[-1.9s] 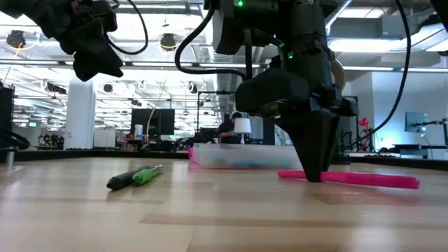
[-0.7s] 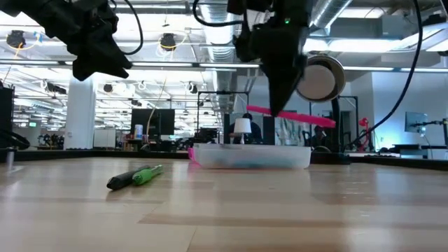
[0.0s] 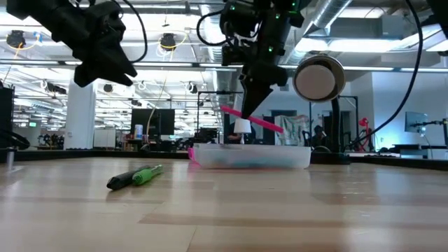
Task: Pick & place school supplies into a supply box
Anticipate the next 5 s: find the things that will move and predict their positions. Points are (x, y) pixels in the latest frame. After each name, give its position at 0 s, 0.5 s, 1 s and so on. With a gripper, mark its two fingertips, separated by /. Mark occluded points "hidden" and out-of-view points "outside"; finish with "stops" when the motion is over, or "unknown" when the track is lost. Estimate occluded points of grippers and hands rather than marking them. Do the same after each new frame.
pink marker: (252, 119) (256, 132) (263, 148) stops
black pen: (128, 178) (128, 178) (128, 178) (128, 178) (128, 178) (128, 178) (128, 178) (128, 178) (128, 178) (125, 178) (115, 180)
robot's left gripper: (132, 83)/(136, 76) (144, 88)/(148, 81) (140, 80)/(140, 69) (128, 74)/(122, 62) (144, 124)/(136, 114) (153, 148)/(145, 141) (152, 154)/(144, 148) (156, 156)/(150, 152) (153, 159)/(146, 155) (143, 165)/(135, 163) (145, 158)/(136, 154)
robot's right gripper: (243, 117)/(243, 117) (245, 121)/(243, 121) (241, 109)/(242, 110) (251, 53)/(256, 57) (284, 14)/(289, 19) outside/(337, 3) outside/(343, 0) stops

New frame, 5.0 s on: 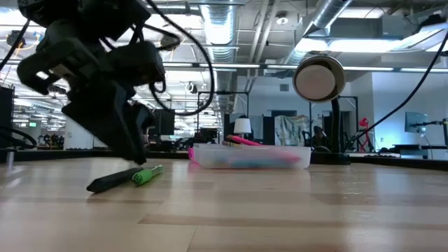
black pen: (115, 180) (117, 180) (117, 180) (125, 180) (113, 179) (112, 179) (112, 178) (112, 178) (112, 178) (123, 177) (126, 175)
light green pen: (148, 174) (148, 174) (148, 174) (148, 174) (148, 174) (148, 174) (148, 174) (148, 174) (148, 174) (168, 175) (173, 174)
robot's left gripper: (145, 158)/(136, 154) (153, 151)/(144, 147) (150, 157)/(142, 154) (144, 163)/(136, 160) (133, 162)/(123, 158) (117, 163)/(101, 159) (127, 158)/(109, 156) (119, 164)/(98, 164) (114, 179)/(94, 180) (114, 179)/(103, 179) (98, 187)/(91, 187)

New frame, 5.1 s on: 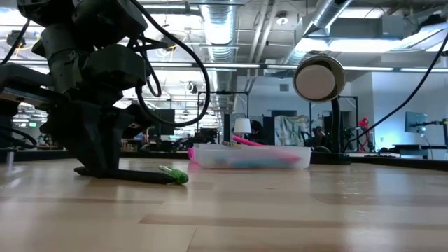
black pen: (126, 175) (127, 175) (127, 175) (126, 175) (125, 172) (143, 147) (214, 102) (239, 119) (256, 125) (249, 155) (249, 157)
robot's left gripper: (98, 186)/(90, 187) (118, 175)/(102, 175) (126, 172)/(112, 172) (120, 174)/(114, 174) (103, 178)/(98, 179) (122, 151)/(118, 150) (209, 98)/(208, 97) (233, 106)/(234, 105) (252, 126)/(253, 126) (230, 139)/(231, 139) (231, 138)/(233, 137)

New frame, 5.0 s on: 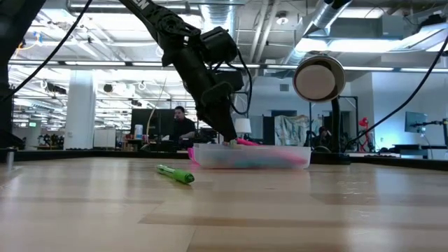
light green pen: (176, 174) (176, 174) (176, 174) (177, 174) (179, 175) (181, 175) (200, 176) (239, 176) (256, 176) (271, 165) (269, 144)
robot's left gripper: (231, 138)/(233, 137) (216, 85)/(215, 79) (159, 45)/(153, 38) (116, 50)/(111, 41) (114, 57)/(110, 49) (114, 57)/(110, 49) (118, 53)/(115, 46) (120, 52)/(117, 44) (121, 52)/(118, 45) (120, 58)/(118, 50) (122, 61)/(120, 53)
robot's right gripper: (327, 4)/(333, 8) (294, 0)/(299, 9) (219, 36)/(226, 48) (182, 104)/(192, 112) (163, 146)/(177, 151) (170, 169)/(185, 172) (190, 180)/(204, 181) (245, 196)/(253, 196) (255, 185)/(256, 184) (271, 177)/(272, 177) (257, 122)/(258, 122)

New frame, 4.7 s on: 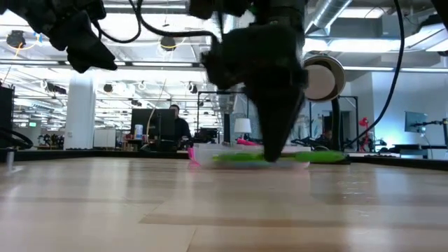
light green pen: (279, 157) (262, 135) (245, 113) (248, 114) (246, 143) (243, 158) stops
robot's left gripper: (117, 66)/(115, 59) (125, 56)/(123, 49) (131, 48)/(129, 39) (130, 48)/(130, 39) (131, 48)/(130, 38) (120, 44)/(114, 31) (113, 56)/(100, 41) (84, 56)/(59, 32) (58, 94)/(7, 77) outside outside
robot's right gripper: (272, 165)/(273, 165) (245, 98)/(245, 98) (243, 113)/(243, 113) (246, 117)/(246, 117) (252, 122)/(252, 121) (243, 108)/(245, 109) (238, 44)/(240, 48) outside outside outside outside

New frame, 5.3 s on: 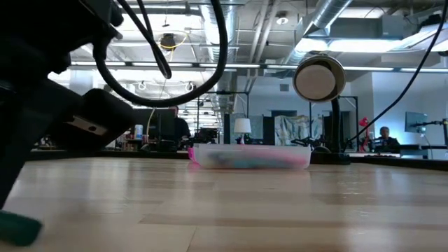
dark green marker: (10, 226) (28, 214) (35, 209) (50, 195) (76, 179) (77, 176) (136, 143) (207, 123) (234, 135) (234, 157) (234, 157)
robot's left gripper: (9, 235)/(3, 235) (13, 235)/(5, 236) (7, 239)/outside (49, 204)/(46, 205) (73, 178)/(70, 179) (72, 179)/(70, 180) (131, 142)/(130, 142) (212, 115)/(213, 115) (233, 133)/(234, 133) (227, 134)/(229, 134) (212, 105)/(214, 104)
robot's right gripper: outside outside outside outside outside outside outside outside outside outside (264, 38)/(269, 41)

